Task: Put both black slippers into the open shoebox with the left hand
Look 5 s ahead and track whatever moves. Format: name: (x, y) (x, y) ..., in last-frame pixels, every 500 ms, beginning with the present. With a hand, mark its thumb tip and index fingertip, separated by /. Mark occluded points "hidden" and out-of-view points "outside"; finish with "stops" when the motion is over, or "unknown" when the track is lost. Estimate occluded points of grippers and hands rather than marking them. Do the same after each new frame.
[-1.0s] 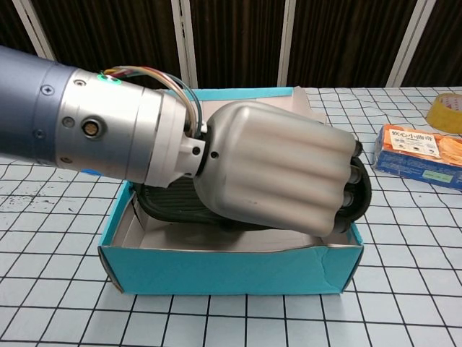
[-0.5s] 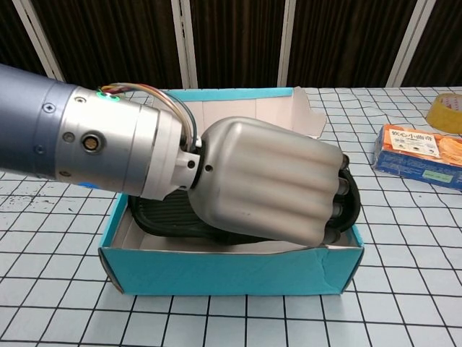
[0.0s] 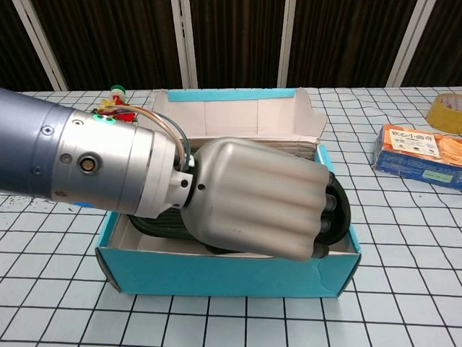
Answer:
black slipper: (238, 207) (226, 220) (218, 224) (212, 229) (207, 232) (204, 230) (201, 222) (200, 214) stops
black slipper: (228, 176) (219, 178) (214, 180) (211, 182) (207, 184) (204, 184) (201, 182) (200, 178) stops
turquoise shoebox: (230, 205) (219, 207) (214, 208) (207, 211) (201, 213) (199, 212) (197, 209) (196, 205) stops
silver five-fingered robot hand: (247, 216)/(310, 187) (236, 228)/(298, 197) (229, 231)/(290, 200) (224, 236)/(286, 207) (219, 241)/(282, 213) (217, 239)/(281, 211) (214, 230)/(279, 199) (211, 222)/(277, 190) (208, 223)/(283, 186) (203, 223)/(290, 168) (165, 181)/(258, 132)

